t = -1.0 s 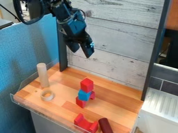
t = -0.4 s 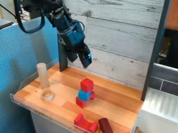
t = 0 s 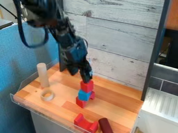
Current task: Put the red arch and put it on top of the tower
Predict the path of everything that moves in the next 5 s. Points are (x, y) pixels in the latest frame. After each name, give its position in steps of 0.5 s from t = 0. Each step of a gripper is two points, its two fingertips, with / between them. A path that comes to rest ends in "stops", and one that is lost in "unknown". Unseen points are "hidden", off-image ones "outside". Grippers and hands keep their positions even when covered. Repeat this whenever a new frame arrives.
red arch block: (86, 124) (86, 124) (86, 124) (86, 124) (86, 124) (86, 124) (86, 123) (87, 113) (91, 90) (92, 76) (90, 73)
black robot gripper: (73, 75)/(86, 82) (72, 92)/(86, 102) (68, 103)/(80, 115) (66, 111)/(78, 122) (70, 112)/(83, 123) (75, 116)/(85, 124) (79, 115)/(84, 119) (81, 103)/(85, 106) (84, 81)/(89, 84) (84, 67)/(89, 70) (82, 65)/(87, 67)

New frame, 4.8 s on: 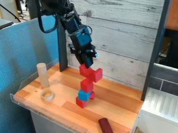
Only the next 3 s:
red arch block: (91, 73) (89, 72) (87, 74) (86, 77) (86, 79) stops
black robot gripper: (83, 65)/(88, 68) (81, 65)/(86, 67) (80, 67)/(85, 69) (79, 70)/(84, 72) (78, 71)/(86, 74) (77, 65)/(88, 67) (76, 58)/(89, 60)

